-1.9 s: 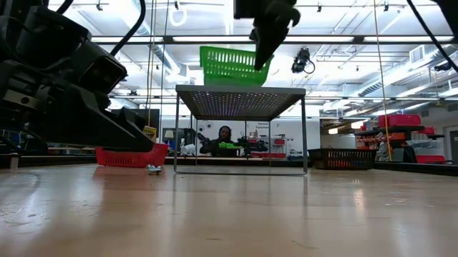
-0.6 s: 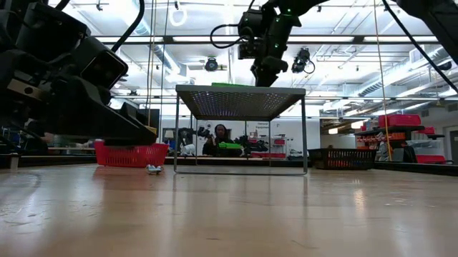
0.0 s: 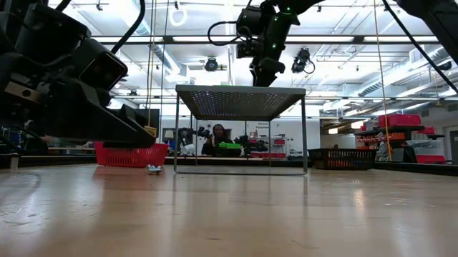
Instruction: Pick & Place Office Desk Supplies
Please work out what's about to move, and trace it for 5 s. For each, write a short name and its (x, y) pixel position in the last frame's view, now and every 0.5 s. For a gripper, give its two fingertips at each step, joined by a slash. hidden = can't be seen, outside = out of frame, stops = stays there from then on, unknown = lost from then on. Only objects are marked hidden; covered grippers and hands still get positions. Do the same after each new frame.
robot's left gripper: (152, 144)/(133, 139) (151, 148)/(131, 143) (141, 149)/(118, 144) (140, 149)/(116, 144) (141, 147)/(118, 142) (144, 147)/(122, 142) stops
robot's right gripper: (255, 98)/(254, 97) (257, 76)/(255, 76) (287, 43)/(284, 55) (335, 57)/(317, 88) (337, 143)/(327, 160) (313, 175)/(318, 175) (320, 142)/(328, 139) (325, 127)/(330, 124) (337, 135)/(337, 134) (344, 154)/(341, 152) (341, 155)/(337, 152)

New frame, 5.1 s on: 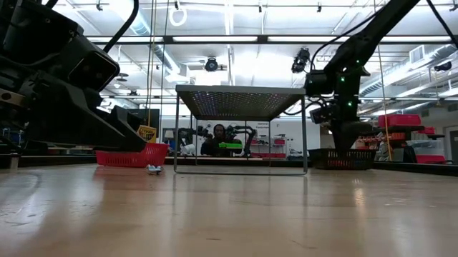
black plastic basket: (342, 158) (352, 157) (358, 146) (338, 101) (298, 76) (272, 71) (253, 74) (241, 75) (239, 77) stops
robot's right gripper: (342, 156)/(338, 153) (349, 158)/(349, 158) (360, 152)/(360, 152) (337, 92)/(337, 92) (305, 61)/(305, 61) (266, 65)/(266, 65) (254, 75)/(254, 75) (243, 73)/(241, 73) (245, 72)/(241, 73) (245, 66)/(239, 63) (222, 51)/(222, 51)

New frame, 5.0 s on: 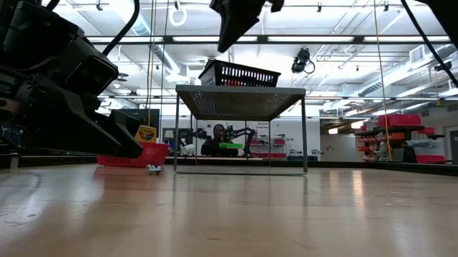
robot's left gripper: (139, 155)/(116, 152) (139, 156)/(115, 153) (136, 157)/(112, 155) (138, 155)/(114, 152) (151, 82)/(136, 75) (132, 126)/(122, 122) (133, 115)/(123, 110) (147, 140)/(143, 138) (155, 158)/(158, 159) (155, 139)/(157, 147) (145, 136)/(142, 143)
robot's right gripper: (222, 51)/(222, 51) (219, 80)/(219, 80) (214, 89)/(214, 89) (215, 87)/(215, 87) outside outside outside outside (340, 22)/(340, 22) (342, 35)/(341, 35) (342, 39)/(342, 39)

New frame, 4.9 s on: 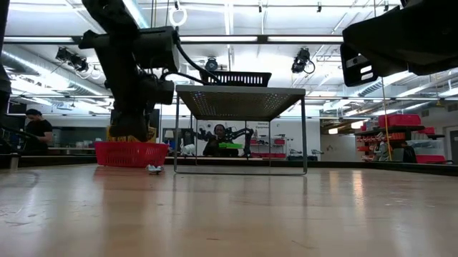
red plastic basket with crayon boxes: (131, 153) (131, 153) (131, 153) (132, 153) (132, 153) (132, 153) (132, 153) (127, 153) (117, 153) (101, 149) (79, 141)
robot's left gripper: (146, 133)/(145, 140) (134, 149)/(130, 155) (133, 153)/(132, 154) (130, 159)/(130, 159) (143, 139)/(140, 145) (148, 138)/(139, 150) (143, 142)/(137, 151) (140, 149)/(138, 151) (127, 151)/(127, 152) (112, 151)/(111, 151) (74, 134)/(72, 134)
robot's right gripper: (342, 39)/(342, 39) (342, 33)/(342, 34) (342, 33)/(342, 34) (346, 29)/(345, 30) (347, 28)/(346, 29) (349, 24)/(348, 25) (351, 23)/(350, 23) (351, 18)/(351, 18) (351, 12)/(350, 12) outside outside

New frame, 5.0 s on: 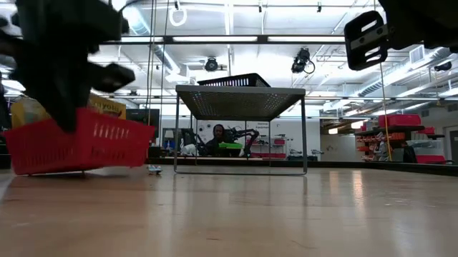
red plastic basket with crayon boxes: (79, 141) (105, 145) (132, 149) (153, 152) (153, 152) (153, 152) (153, 152) (174, 150) (229, 154) (274, 155) (282, 155)
robot's left gripper: (74, 134)/(72, 134) (128, 100)/(126, 99) (150, 138)/(131, 138) (178, 109)/(128, 105) (208, 57)/(180, 58) (213, 58)/(196, 61) (213, 22)/(203, 22) (209, 12)/(201, 12) (208, 15)/(200, 15) (203, 23)/(194, 22) (205, 13)/(195, 3)
robot's right gripper: outside (362, 5)/(361, 5) (365, 20)/(361, 23) (324, 55)/(297, 63) (273, 114)/(257, 105) (219, 140)/(205, 123) (215, 150)/(203, 135) (216, 149)/(214, 147) (289, 161)/(284, 158) (348, 143)/(333, 139) (339, 93)/(311, 90)

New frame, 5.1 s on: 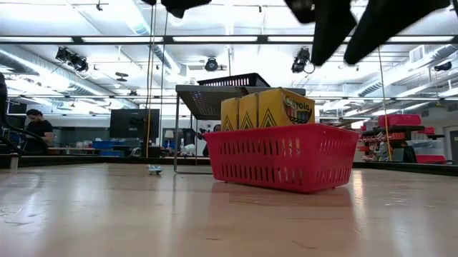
robot's left gripper: outside (183, 58)/(171, 49) (147, 119)/(135, 115) (145, 118)/(132, 114) (145, 116)/(131, 112) (144, 118)/(130, 113) (143, 118)/(129, 114) (143, 119)/(129, 114) (143, 119)/(129, 114) (143, 121)/(128, 117) (143, 124)/(129, 120)
robot's right gripper: (340, 72)/(312, 72) (370, 17)/(333, 31) (255, 40)/(258, 37) (273, 52)/(279, 52) (273, 91)/(279, 94) (270, 101)/(274, 101) (270, 110)/(271, 110) (270, 109)/(270, 109) (274, 94)/(274, 94) (264, 77)/(264, 77) (251, 76)/(251, 76)

